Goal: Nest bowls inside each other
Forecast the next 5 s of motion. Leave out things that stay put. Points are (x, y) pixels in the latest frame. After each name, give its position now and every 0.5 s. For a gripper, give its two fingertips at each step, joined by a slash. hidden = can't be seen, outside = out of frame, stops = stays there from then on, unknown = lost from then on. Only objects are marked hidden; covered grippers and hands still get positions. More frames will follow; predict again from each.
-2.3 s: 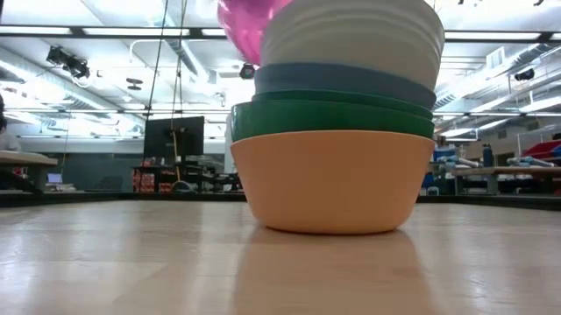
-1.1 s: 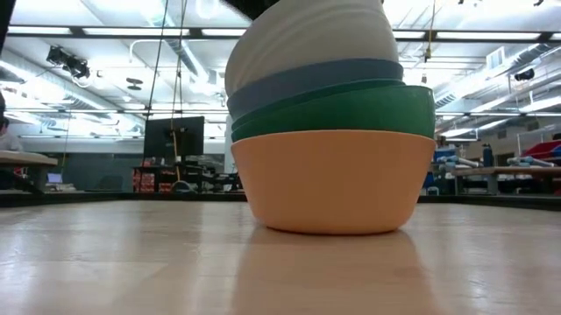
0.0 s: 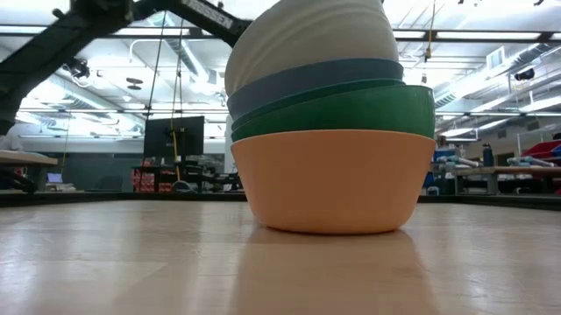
robot's left gripper: (286, 169)/(284, 173) (278, 192)/(276, 194) (269, 159)/(269, 159) outside (276, 35)/(276, 35) (273, 8)/outside outside outside outside stops
robot's right gripper: outside outside outside outside outside outside (344, 57)/(350, 72) (368, 141)/(374, 149) (332, 160)/(337, 164) (346, 175)/(350, 178) (353, 178)/(353, 178)

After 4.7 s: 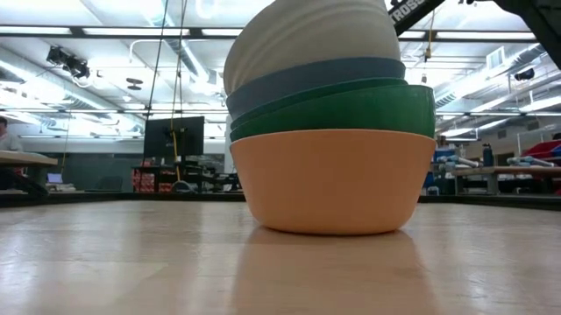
white ribbed bowl: (313, 55) (313, 55) (313, 55) (321, 54) (343, 58) (339, 62) stops
gray-blue bowl: (320, 107) (320, 107) (320, 107) (326, 109) (340, 119) (336, 123) stops
teal green bowl: (323, 129) (323, 129) (323, 129) (329, 132) (339, 143) (335, 145) stops
large green bowl: (337, 143) (337, 143) (337, 143) (337, 147) (334, 160) stops
robot's left gripper: outside outside outside outside outside outside outside outside (127, 19)/(118, 1) (132, 13)/outside outside
robot's right gripper: (347, 179)/(351, 182) (345, 157)/(345, 157) (321, 24)/(321, 24) outside outside outside outside outside (474, 12)/(473, 23) outside outside

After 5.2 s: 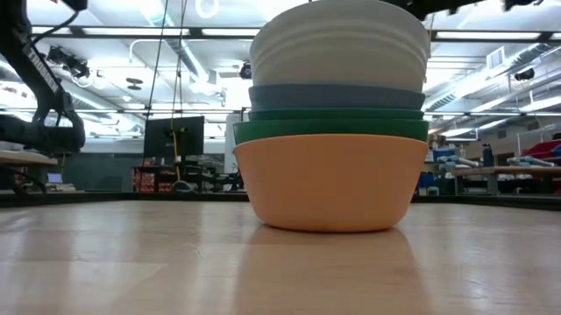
robot's left gripper: outside outside outside outside outside (288, 27)/(287, 11) (220, 18)/(215, 2) (191, 39)/(186, 26) (181, 78)/(175, 68) (175, 106)/(168, 100) (172, 106)/(161, 101)
robot's right gripper: outside/(353, 2) outside outside/(346, 0) outside outside outside outside (376, 28)/(374, 38) (408, 52)/(405, 61) (411, 91)/(410, 98) (414, 106)/(413, 111)

